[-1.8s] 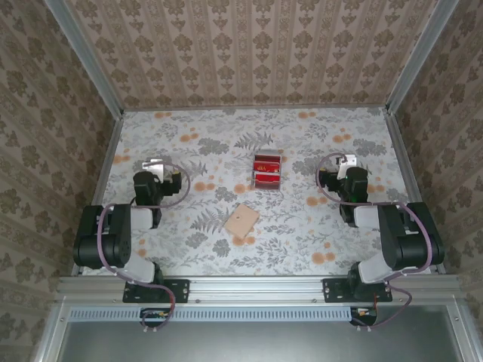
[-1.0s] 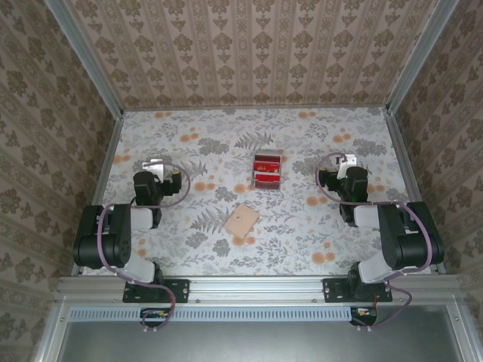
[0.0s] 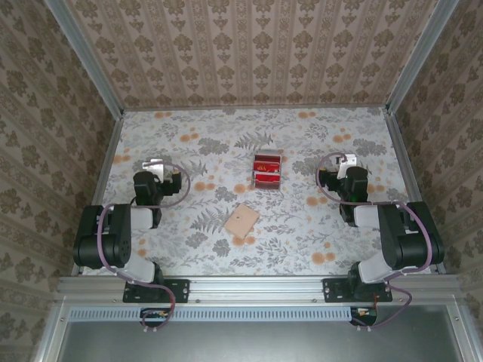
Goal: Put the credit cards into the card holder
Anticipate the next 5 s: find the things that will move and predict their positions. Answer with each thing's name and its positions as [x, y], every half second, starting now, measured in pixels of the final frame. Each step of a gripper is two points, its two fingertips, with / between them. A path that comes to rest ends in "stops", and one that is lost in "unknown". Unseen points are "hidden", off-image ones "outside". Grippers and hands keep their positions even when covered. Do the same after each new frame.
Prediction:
beige card holder with blue sleeves: [241, 220] [241, 220] [241, 220] [241, 220] [241, 221] [241, 222] [243, 217] [247, 202] [252, 188] [259, 174] [271, 163]
robot's left gripper: [149, 173]/[174, 173] [146, 170]/[172, 170] [143, 167]/[168, 159] [163, 174]/[184, 165] [166, 180]/[187, 171] [158, 191]/[181, 181] [156, 191]/[179, 181] [157, 192]/[179, 181] [163, 190]/[183, 178] [195, 176]/[214, 171] [221, 160]/[237, 158]
robot's right gripper: [321, 168]/[347, 168] [322, 167]/[348, 166] [301, 159]/[323, 163] [250, 213]/[271, 203] [231, 222]/[247, 209] [231, 223]/[244, 213] [231, 222]/[242, 213] [238, 218]/[240, 216] [245, 191]/[248, 191] [248, 157]/[250, 158] [269, 136]/[270, 137]

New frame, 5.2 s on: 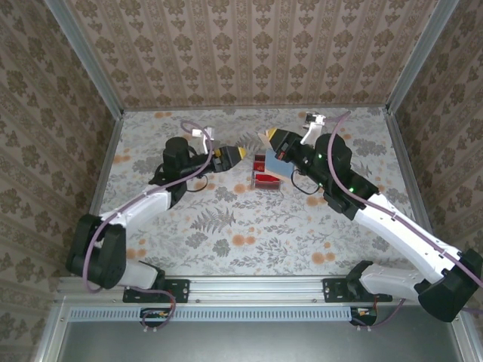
beige card holder with blue sleeves: [276, 158] [269, 144] [267, 140] [264, 143] [254, 158] [239, 182] [235, 197] [235, 202] [241, 205] [248, 209] [254, 212]
robot's left gripper: [233, 154]/[244, 152] [253, 151]/[256, 149] [258, 141]/[259, 142] [255, 142]/[256, 141] [244, 151]/[245, 151] [234, 171]/[234, 171] [230, 185]/[230, 185] [233, 191]/[233, 191] [230, 188]/[234, 187] [218, 185]/[225, 181] [216, 204]/[223, 199]
robot's right gripper: [272, 131]/[273, 131] [266, 111]/[267, 112] [267, 109]/[267, 109] [275, 115]/[276, 115] [276, 134]/[281, 136] [272, 164]/[288, 164] [266, 188]/[283, 181] [245, 198]/[259, 190] [249, 191]/[250, 191] [257, 199]/[258, 199] [270, 213]/[271, 214]

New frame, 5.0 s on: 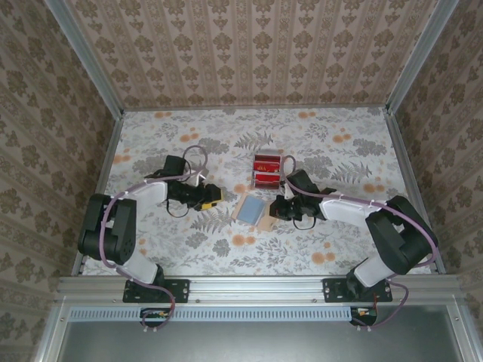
beige card holder with blue sleeves: [254, 212] [256, 210] [258, 209] [258, 209] [258, 209] [258, 209] [259, 209] [263, 209] [266, 208] [264, 208] [255, 209]
robot's left gripper: [215, 204]/[223, 199] [227, 206]/[235, 202] [234, 208]/[244, 205] [240, 207]/[251, 206] [236, 205]/[248, 205] [235, 207]/[248, 207] [245, 208]/[256, 207] [256, 200]/[265, 198] [259, 200]/[264, 199] [253, 201]/[253, 201] [235, 204]/[235, 204]
robot's right gripper: [270, 213]/[271, 214] [275, 213]/[275, 213] [275, 213]/[276, 213] [275, 213]/[276, 213] [275, 213]/[276, 213] [275, 213]/[276, 213] [275, 213]/[276, 213] [275, 213]/[276, 213] [274, 213]/[275, 213] [273, 212]/[277, 213] [282, 204]/[290, 204]

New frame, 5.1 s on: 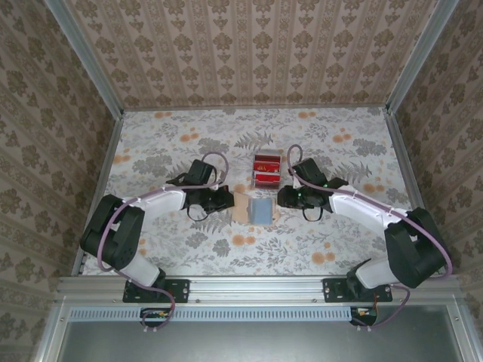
robot's right gripper: [279, 201]/[287, 201] [262, 214]/[270, 213] [257, 211]/[266, 210] [249, 208]/[258, 208] [259, 210]/[268, 210] [259, 211]/[268, 211] [242, 211]/[251, 210] [236, 210]/[245, 210] [234, 208]/[242, 209] [239, 192]/[247, 193] [248, 198]/[257, 199]

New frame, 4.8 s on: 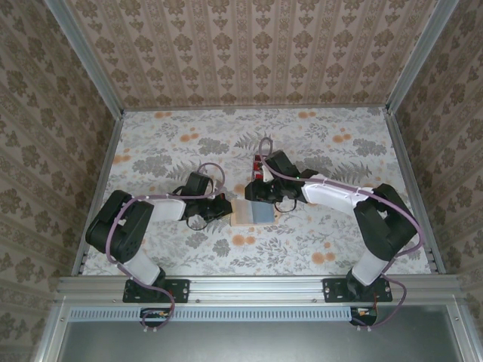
robot's left gripper: [232, 212]/[232, 212] [223, 211]/[230, 208] [226, 189]/[233, 186] [250, 187]/[257, 184] [249, 180]/[256, 177] [248, 168]/[255, 164] [243, 167]/[249, 164] [233, 185]/[240, 181] [239, 189]/[246, 185] [243, 188]/[250, 184] [243, 188]/[250, 185]
robot's right gripper: [246, 196]/[254, 197] [265, 188]/[274, 189] [279, 159]/[290, 161] [270, 137]/[280, 142] [263, 147]/[273, 151] [268, 162]/[278, 167] [274, 163]/[286, 164] [267, 166]/[282, 160] [268, 170]/[283, 163] [270, 171]/[285, 163] [271, 169]/[286, 161]

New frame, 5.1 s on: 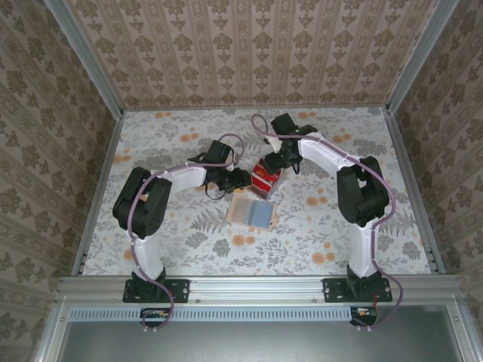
robot's left gripper: [242, 188]/[250, 185] [241, 190]/[249, 187] [242, 188]/[250, 185] [249, 179]/[257, 176] stops
robot's right gripper: [271, 169]/[286, 162] [274, 166]/[289, 159] [274, 166]/[289, 160] [273, 163]/[289, 156] [275, 164]/[290, 157] [277, 166]/[293, 160] [278, 165]/[294, 159] [279, 165]/[294, 159] [281, 163]/[293, 158] [282, 161]/[291, 158] [283, 160]/[288, 159]

